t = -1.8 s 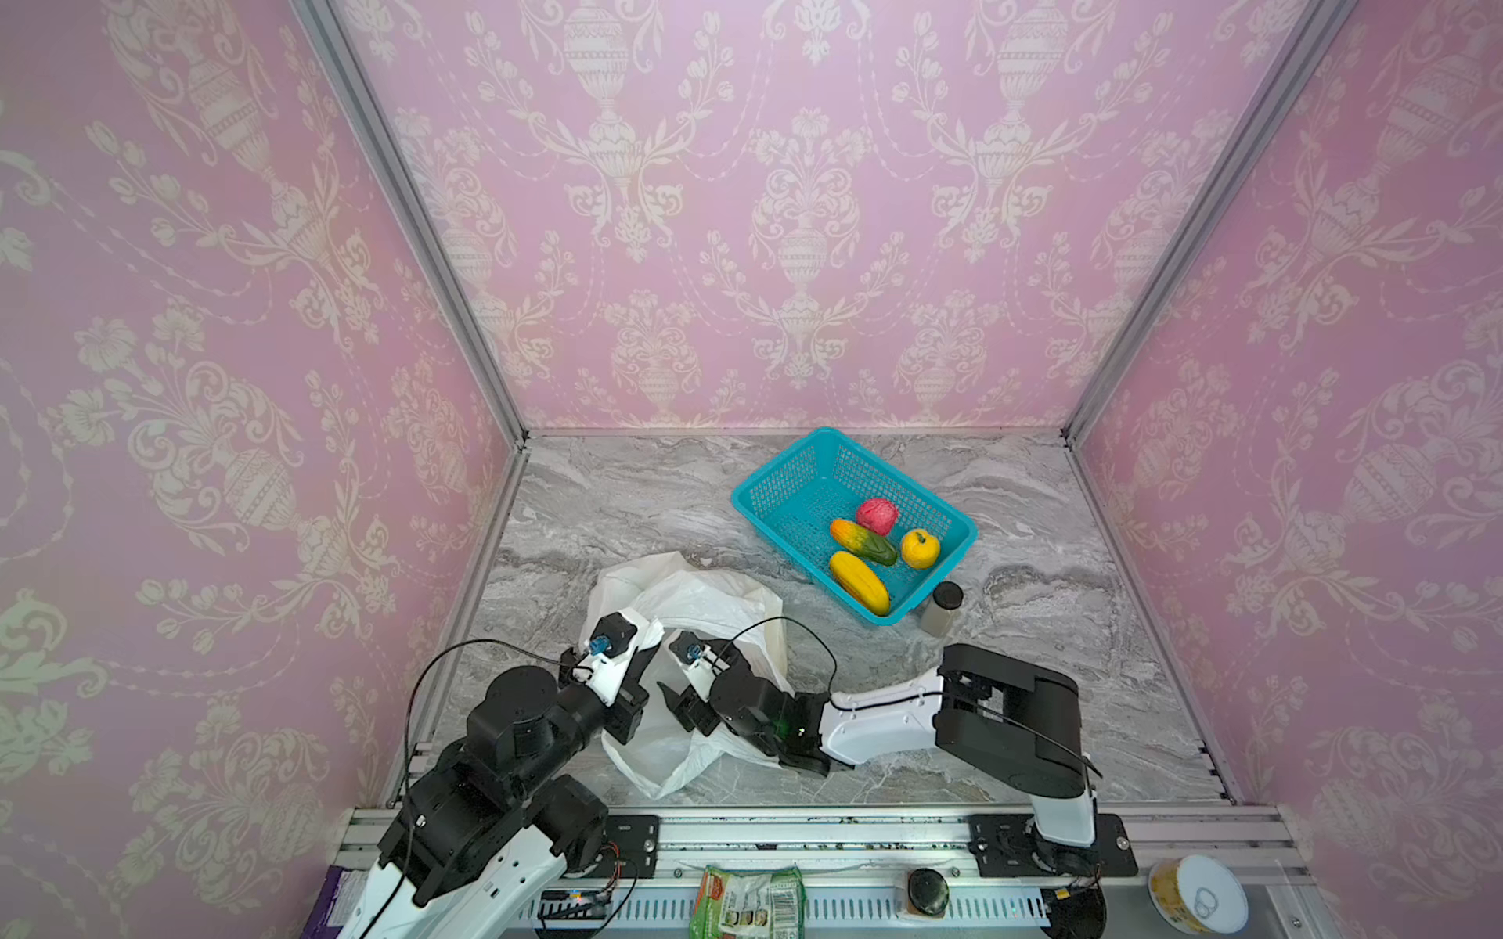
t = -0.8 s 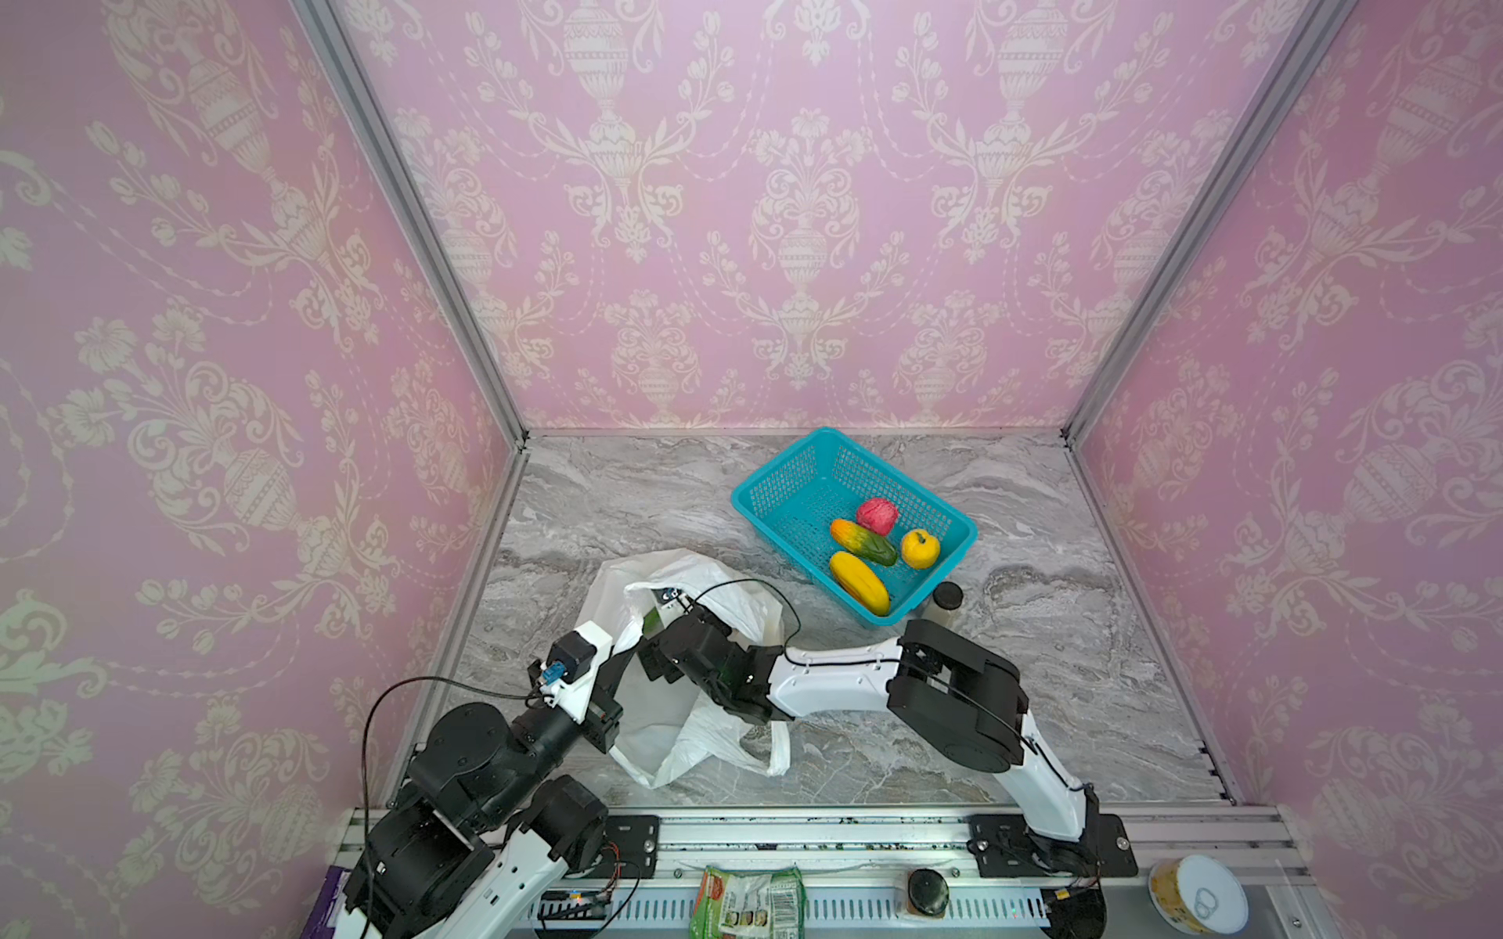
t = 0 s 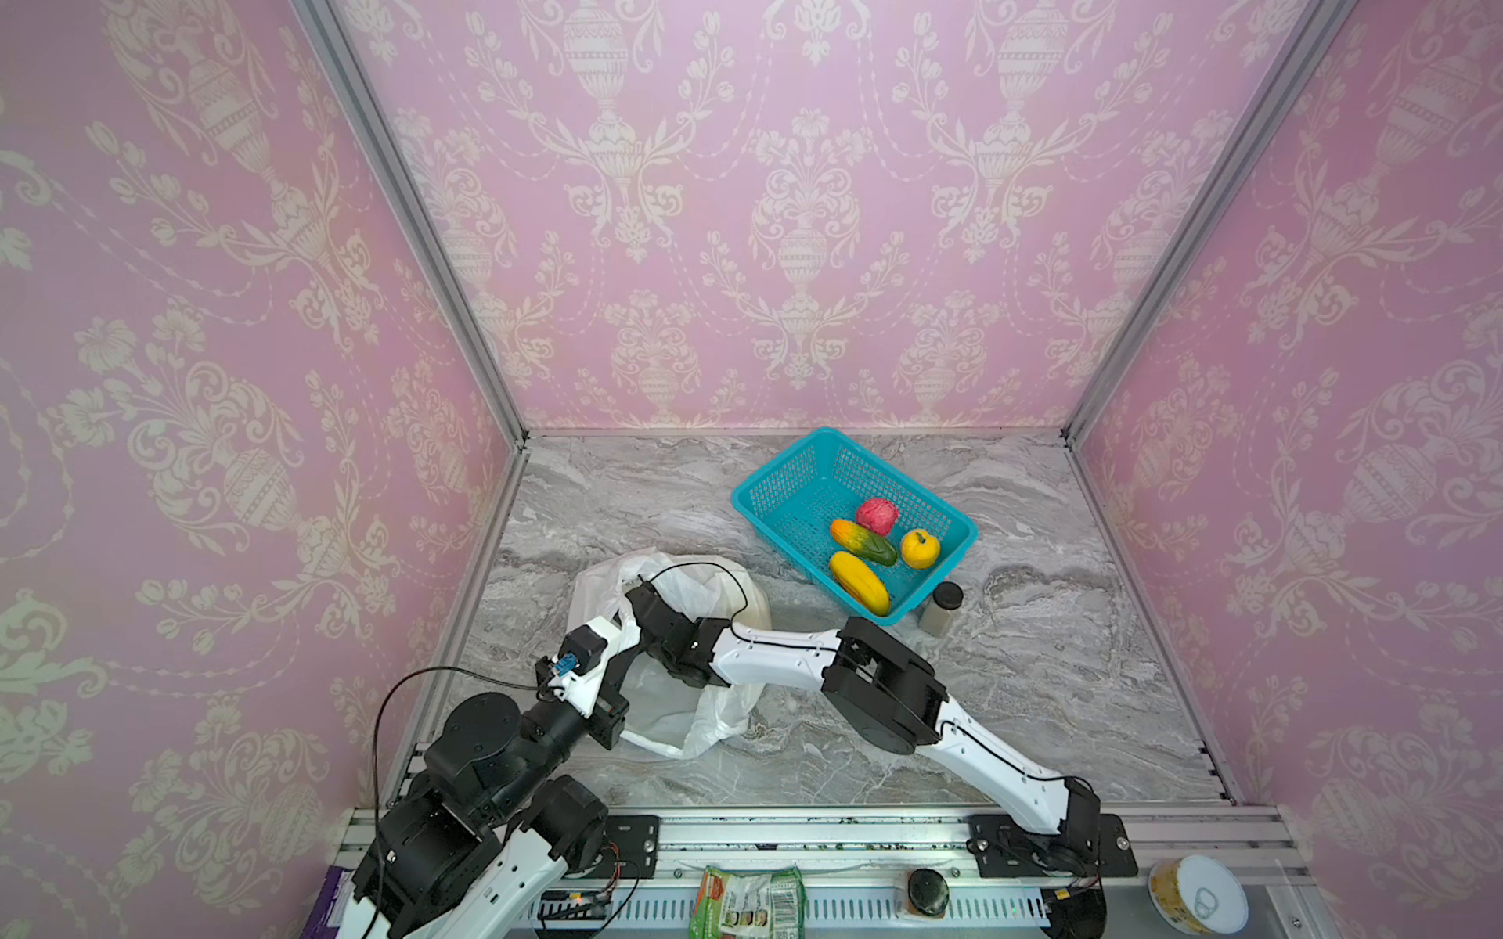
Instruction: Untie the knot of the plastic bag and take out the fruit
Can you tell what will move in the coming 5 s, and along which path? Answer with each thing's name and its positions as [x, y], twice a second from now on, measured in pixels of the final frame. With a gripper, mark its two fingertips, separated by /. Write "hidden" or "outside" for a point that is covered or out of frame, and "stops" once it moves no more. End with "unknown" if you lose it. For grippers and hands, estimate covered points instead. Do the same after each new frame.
white plastic bag: [669, 653] [669, 653] [672, 653] [671, 652] [669, 650] [667, 650] [669, 650] [681, 649] [696, 654] [711, 668] [735, 681]
round green fruit: hidden hidden [641, 608] [641, 608] [641, 608] hidden hidden [672, 606] [678, 626] [680, 664] [767, 604]
long yellow fruit: hidden hidden hidden hidden hidden hidden hidden [726, 601] [730, 603] hidden [740, 634]
robot's right gripper: [601, 617]/[652, 592] [623, 631]/[657, 609] [651, 637]/[679, 614] [635, 655]/[663, 627] [594, 627]/[647, 596] [597, 610]/[648, 585] [617, 610]/[651, 593] [652, 611]/[686, 594] [655, 650]/[682, 625] [647, 693]/[669, 657] [728, 614]/[760, 581]

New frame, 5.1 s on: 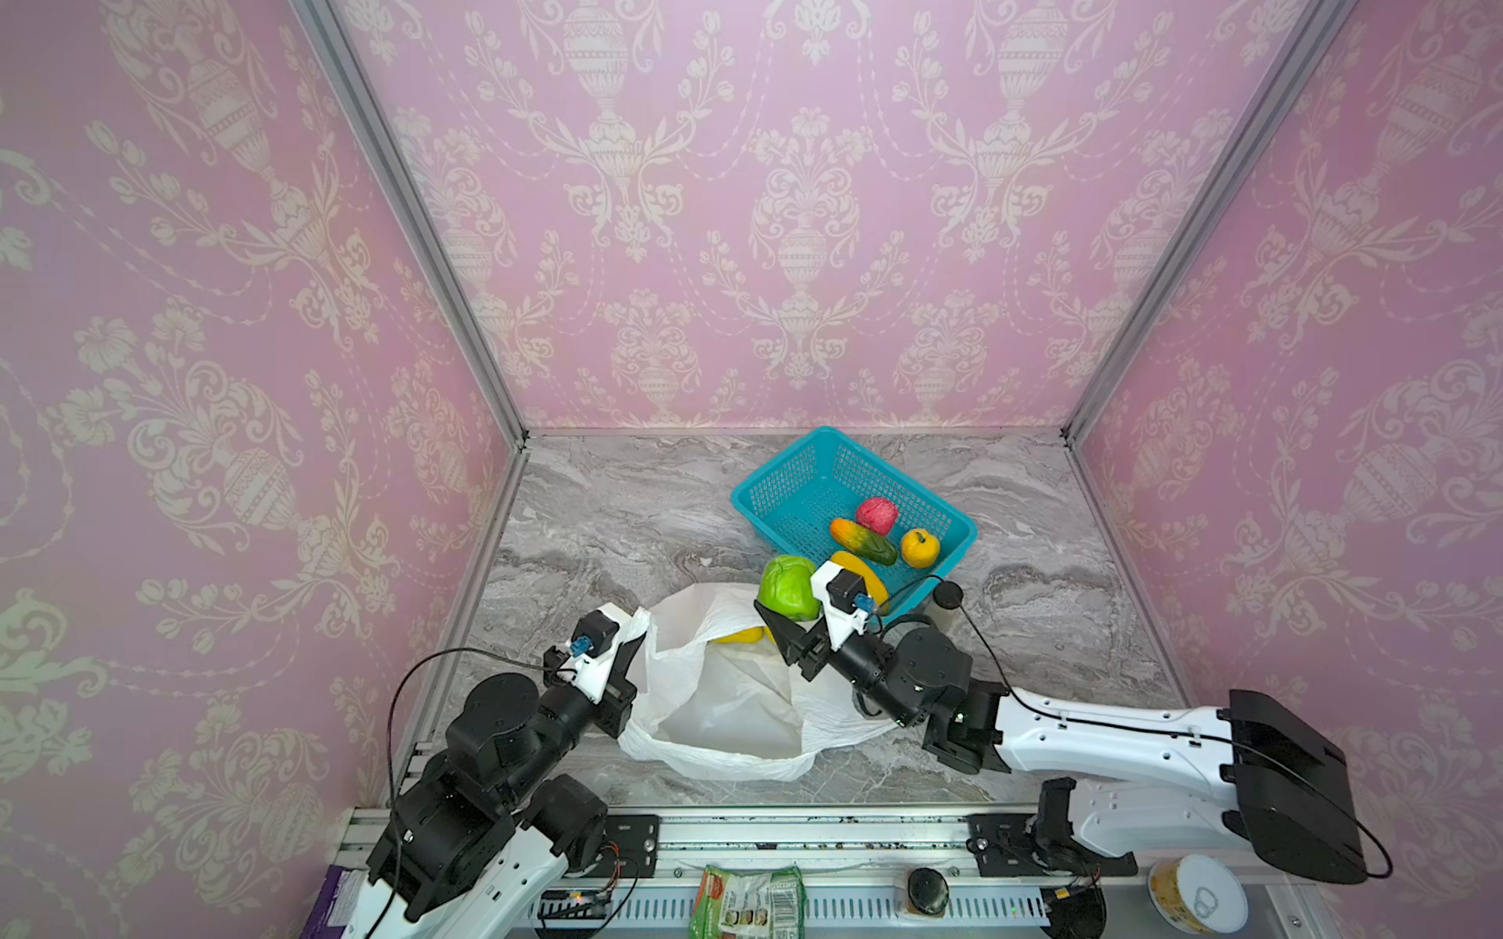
white plastic bag: [740, 683] [751, 683] [751, 683] [751, 683] [751, 683] [751, 683] [737, 685] [723, 678] [721, 671] [726, 592] [726, 654]
round green fruit: [789, 587] [881, 488] hidden hidden [880, 560] [890, 570] stops
long yellow fruit: [740, 634] [737, 634] [737, 634] [737, 634] [737, 634] [737, 634] hidden hidden [728, 629] [721, 582] [733, 630]
robot's left gripper: [644, 633]/[644, 634] [643, 633]/[644, 634] [642, 634]/[643, 634] [642, 633]/[643, 634] [641, 633]/[642, 634] [641, 633]/[642, 633] [641, 633]/[642, 634] [637, 594]/[638, 595] [650, 550]/[651, 550] [713, 410]/[714, 410] [704, 550]/[705, 551]
robot's right gripper: [757, 600]/[790, 570] [855, 493]/[891, 492] [845, 511]/[878, 512] [843, 516]/[887, 519] [867, 505]/[920, 512] [800, 569]/[836, 543] [707, 665]/[720, 639] [702, 652]/[730, 610] [717, 645]/[751, 602] [696, 635]/[734, 597] [715, 640]/[756, 600]

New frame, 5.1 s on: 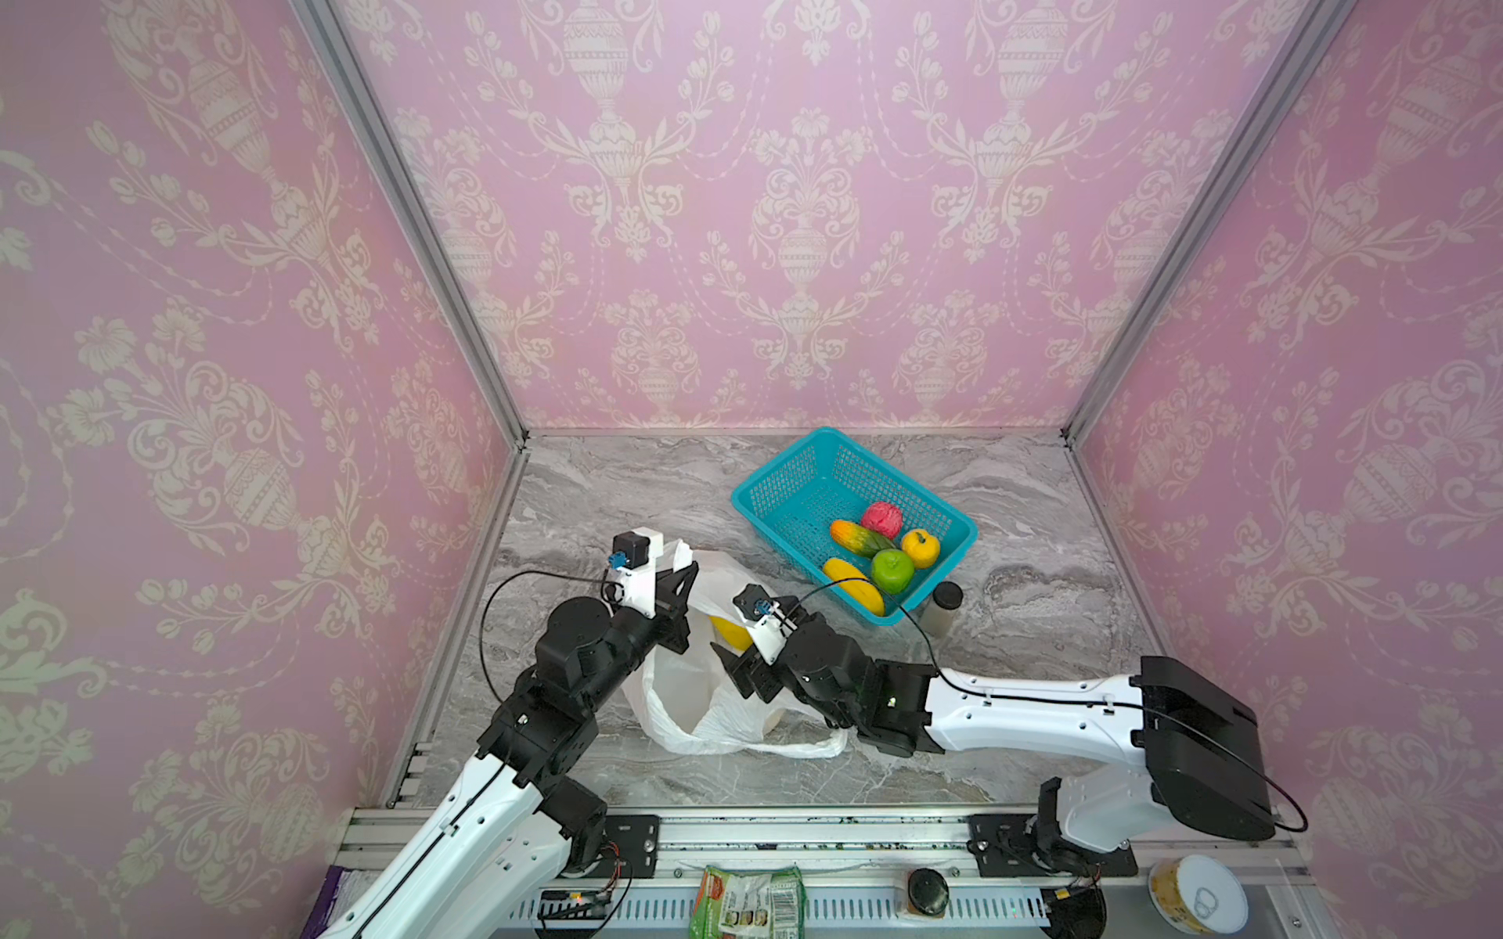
long yellow fruit: [735, 636] hidden hidden hidden hidden hidden hidden hidden hidden [730, 646] [755, 612]
robot's left gripper: [695, 565]/[696, 565] [641, 608]/[642, 608] [633, 623]/[634, 623] [640, 621]/[641, 621] [650, 581]/[651, 581] [658, 556]/[659, 556] [664, 558]/[665, 559] stops
robot's right gripper: [713, 644]/[753, 604] [682, 671]/[713, 631] [704, 654]/[737, 620] [694, 674]/[709, 651] [687, 698]/[699, 675] [695, 668]/[708, 648] [684, 617]/[715, 588] [708, 613]/[738, 591] [707, 643]/[726, 625] [719, 667]/[733, 645] [718, 660]/[730, 641]

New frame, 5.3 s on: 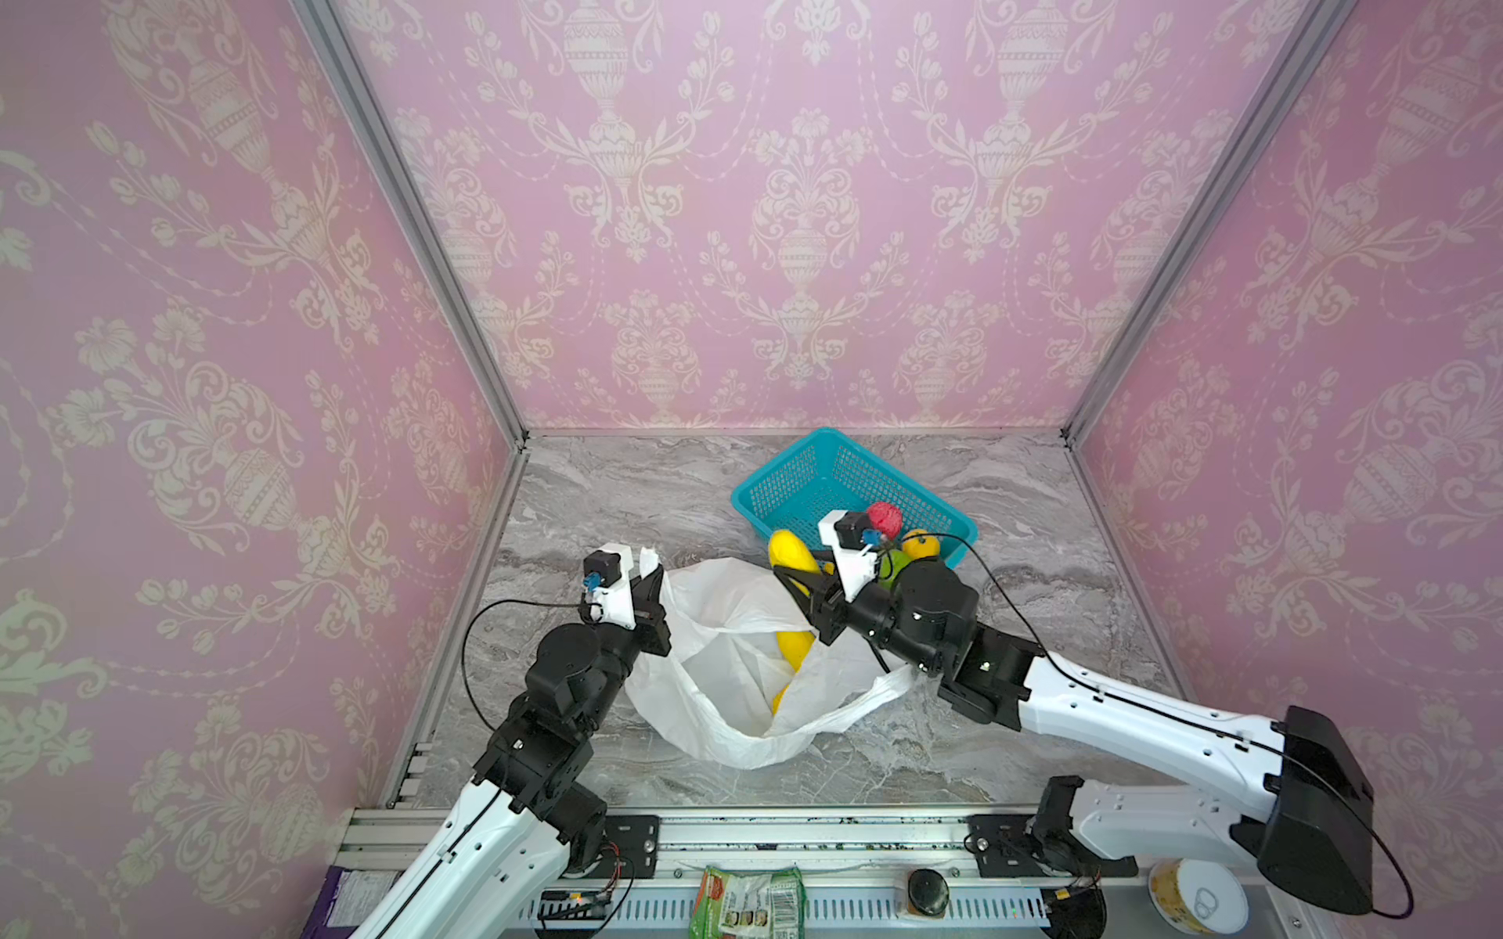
white plastic bag: [751, 664] [756, 676] [756, 676] [756, 676] [756, 676] [752, 680] [751, 681] [747, 681] [741, 669] [723, 652] [646, 600]
long yellow fruit: [796, 561] [895, 505] [872, 533] [843, 542] [826, 547] stops
plump yellow-orange fruit: [796, 648] [798, 653] [798, 653] [798, 653] [798, 653] hidden hidden hidden hidden hidden [714, 636]
robot's left gripper: [661, 568]/[662, 568] [661, 569]/[662, 570] [661, 570]/[662, 570] [663, 570]/[664, 570] [670, 572]/[671, 572] [675, 573]/[676, 573] [675, 572]/[676, 573] [676, 571]/[676, 572] [667, 569]/[668, 569] [582, 582]/[583, 582] [545, 589]/[546, 589]
robot's right gripper: [774, 570]/[789, 556] [880, 507]/[897, 507] [862, 519]/[883, 522] [851, 510]/[904, 514] [799, 557]/[841, 536] [722, 653]/[744, 632] [738, 647]/[769, 621] [734, 680]/[751, 665] [747, 696]/[773, 676] [684, 612]/[720, 586] [677, 525]/[719, 502]

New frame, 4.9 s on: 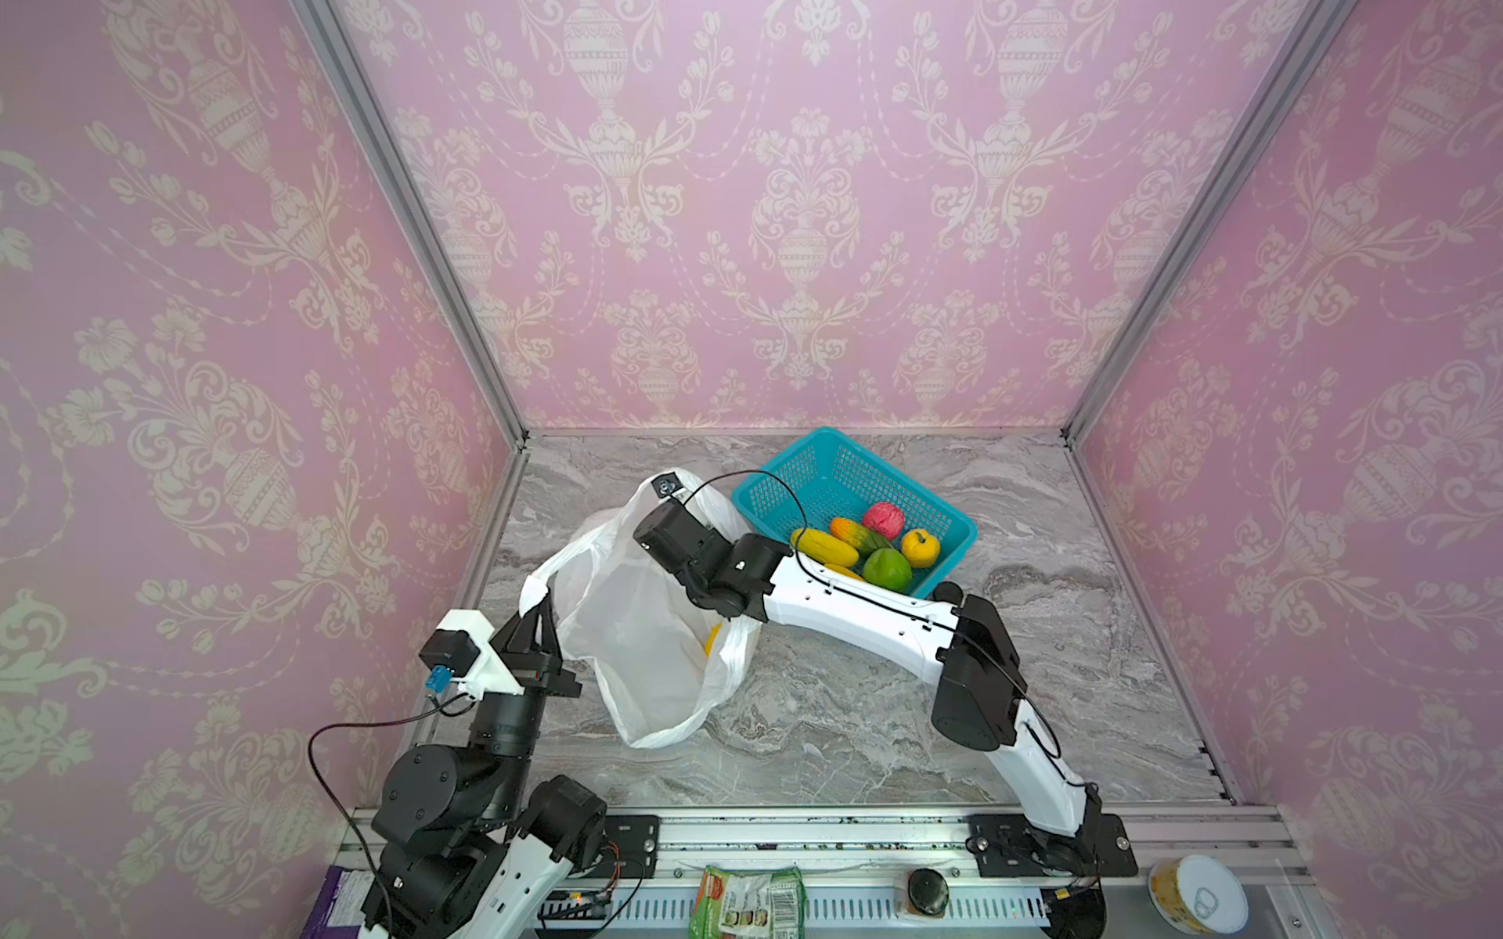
white plastic bag: [648, 606] [634, 563] [615, 592] [625, 624] [630, 626] [632, 625] [629, 623] [634, 619] [641, 615] [647, 630] [654, 632]
plump yellow-orange fruit: [714, 636] hidden [679, 601] hidden [700, 603] [694, 599] [681, 592] [687, 586] [701, 584] [689, 596] [755, 585]
robot's left gripper: [546, 588]/[548, 588] [563, 592]/[564, 593] [583, 602]/[584, 602] [593, 607]/[594, 607] [598, 609]/[599, 609] [599, 608]/[600, 608] [596, 605]/[597, 605] [600, 608]/[601, 608] [600, 608]/[601, 608] [608, 605]/[608, 606] [624, 600]/[626, 600]
robot's right gripper: [679, 533]/[720, 511] [699, 574]/[742, 546] [659, 663]/[702, 625] [702, 671]/[746, 644] [653, 629]/[700, 603] [668, 622]/[716, 595] [630, 642]/[667, 612] [667, 598]/[707, 572] [684, 602]/[717, 583] [683, 621]/[716, 599] [726, 621]/[758, 598]

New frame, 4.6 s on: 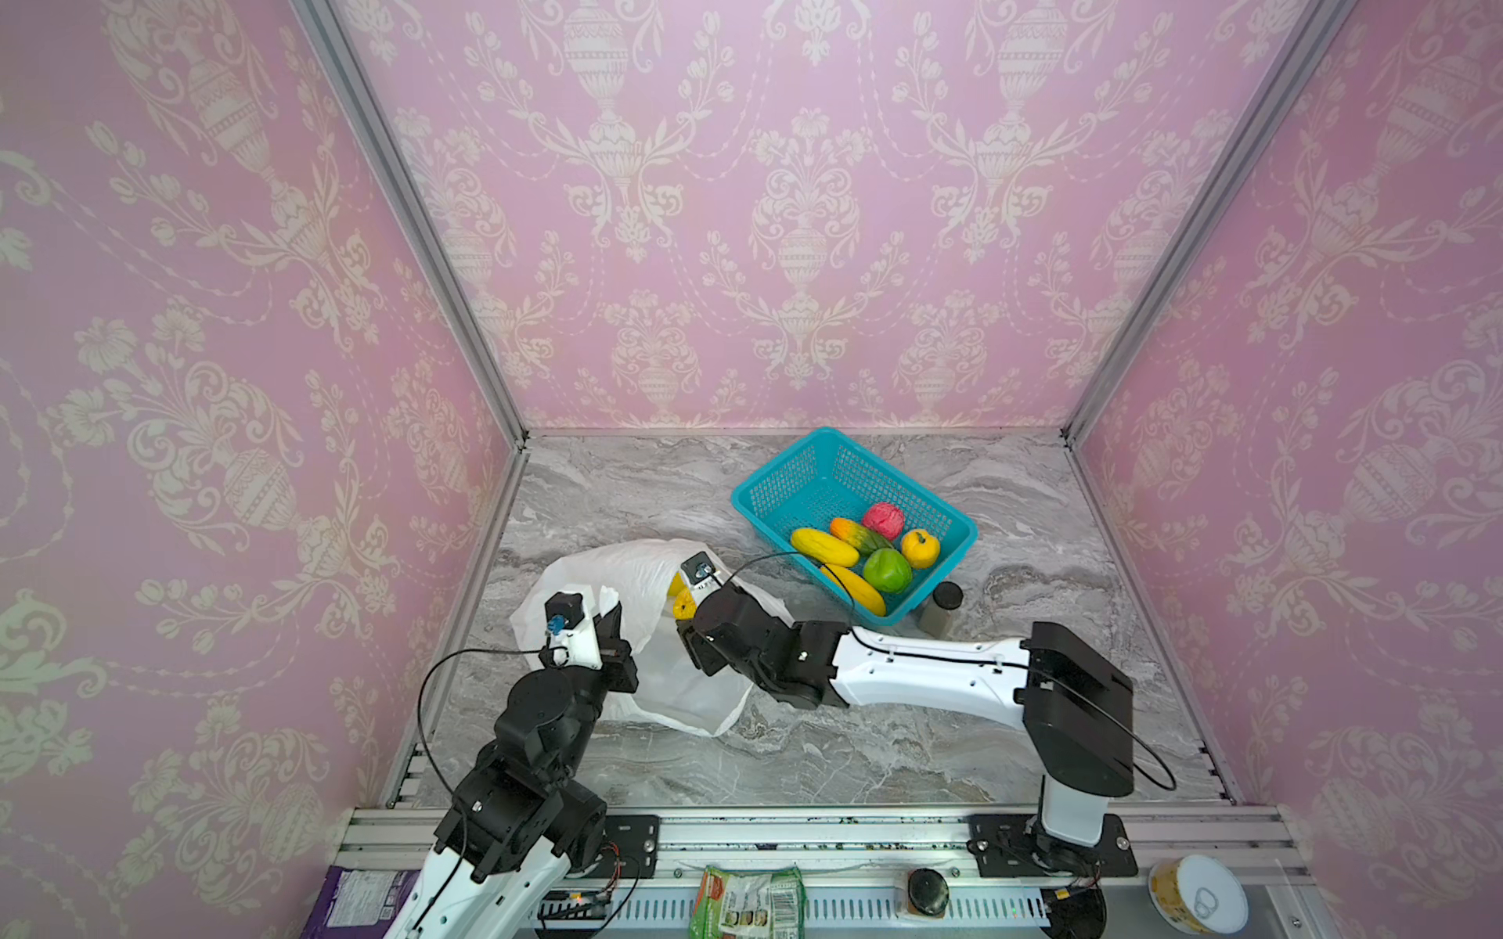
white plastic bag: [648, 634] [655, 631] [662, 631] [667, 631] [667, 631] [666, 631] [660, 629] [648, 616] [636, 603] [648, 595] [649, 590]
plump yellow-orange fruit: [686, 599] [773, 582] hidden hidden [864, 527] [862, 540] stops
oblong yellow fruit: hidden hidden hidden [709, 585] [709, 585] [709, 585] [706, 584] [693, 579] [679, 575] [677, 567] [671, 562]
robot's left gripper: [618, 604]/[619, 605] [625, 600]/[626, 600] [623, 600]/[624, 600] [623, 600]/[624, 600] [623, 600]/[624, 600] [624, 600]/[625, 600] [623, 599]/[624, 599] [611, 584]/[612, 584] [611, 571]/[612, 571] [625, 572]/[626, 572] [611, 580]/[612, 580]
robot's right gripper: [682, 621]/[716, 598] [751, 598]/[785, 577] [891, 518]/[928, 524] [858, 536]/[892, 542] [843, 538]/[891, 544] [823, 555]/[859, 544] [713, 676]/[728, 653] [689, 663]/[697, 651] [656, 633]/[679, 605] [650, 600]/[685, 567] [676, 585]/[710, 556]

